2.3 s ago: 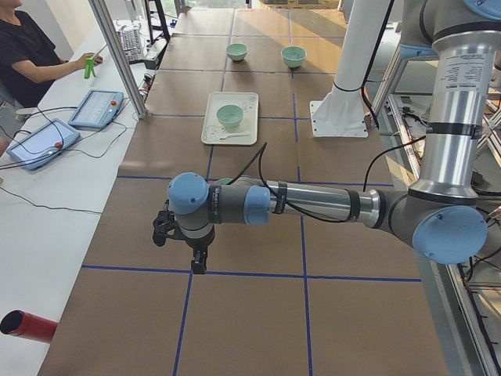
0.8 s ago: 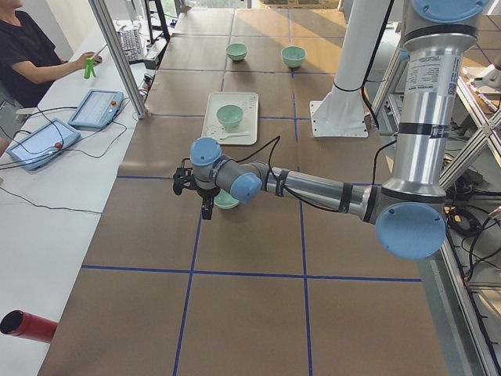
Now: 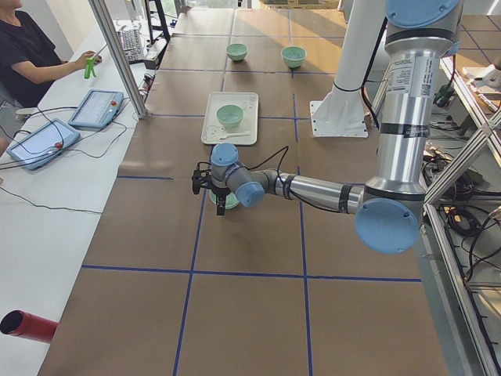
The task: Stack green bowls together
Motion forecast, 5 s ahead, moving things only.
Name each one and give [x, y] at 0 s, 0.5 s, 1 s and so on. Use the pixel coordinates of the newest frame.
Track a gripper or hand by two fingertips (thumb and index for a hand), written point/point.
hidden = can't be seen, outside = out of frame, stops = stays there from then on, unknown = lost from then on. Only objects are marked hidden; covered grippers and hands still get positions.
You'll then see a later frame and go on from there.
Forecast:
green bowl: [225, 194] [226, 191] [228, 188] [228, 179] [223, 154] [217, 136] [220, 124] [223, 114] [227, 108] stops
green bowl: [236, 52] [236, 52] [236, 52] [236, 52] [236, 52] [236, 52] [236, 52] [236, 51] [233, 49] [230, 47] [228, 46]
left gripper: [220, 215]/[221, 210] [225, 211]/[225, 206] [229, 206]/[229, 202] [232, 196]/[232, 193] [228, 169]/[228, 167] [222, 150]/[222, 147] [226, 136]/[226, 134] [231, 124]/[230, 122] [235, 119]/[234, 116] stops
right gripper: outside outside outside [238, 22]/[238, 19] [238, 31]/[238, 29] [236, 43]/[236, 41] [236, 47]/[236, 45] [236, 50]/[236, 47] [234, 47]/[234, 45] [231, 45]/[231, 42] [229, 43]/[229, 41]
hand (person's right) on the left: [93, 53]/[101, 59] [93, 53]/[101, 59] [93, 53]/[102, 59] [93, 53]/[102, 59] [89, 52]/[98, 57] [66, 44]/[76, 47] [64, 52]/[72, 54] [63, 59]/[69, 60] stops

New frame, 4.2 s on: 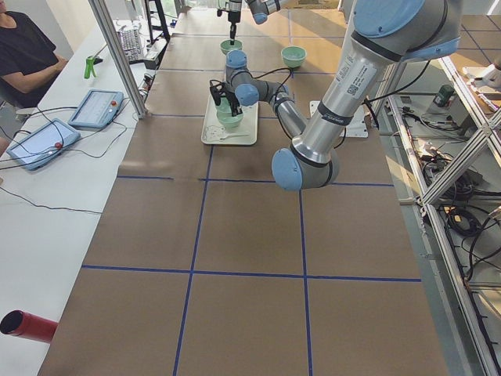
green bowl: [231, 48] [229, 46] [227, 45] [225, 44] [221, 55] [216, 67] [220, 81] [226, 94] [230, 104] [229, 106] [229, 108]
left gripper: [237, 116]/[236, 114] [237, 119]/[235, 116] [236, 121]/[235, 118] [236, 124]/[234, 121] [222, 133]/[222, 130] [209, 142]/[209, 139] [199, 153]/[200, 150] [191, 165]/[192, 162] [185, 173]/[186, 170] stops
right gripper: [233, 45]/[233, 43] [230, 44]/[230, 42] [228, 43]/[228, 40] [226, 42]/[226, 39] [222, 51]/[222, 49] [217, 61]/[217, 59] [221, 75]/[221, 72] [227, 89]/[227, 87] [231, 99]/[231, 97] stops

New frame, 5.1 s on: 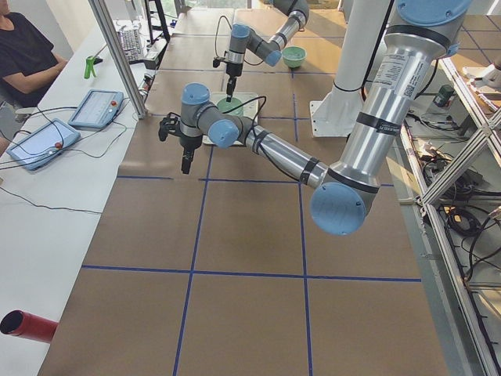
left gripper: [185, 174]/[186, 170] [181, 179]/[183, 175] [178, 186]/[179, 182] [178, 215]/[180, 211] [179, 245]/[181, 240] [191, 264]/[192, 259] [201, 278]/[202, 272] stops
right gripper: [229, 102]/[229, 97] [225, 82]/[226, 78] [222, 62]/[223, 59] [229, 40]/[229, 37] [236, 17]/[236, 15] outside outside outside outside outside outside

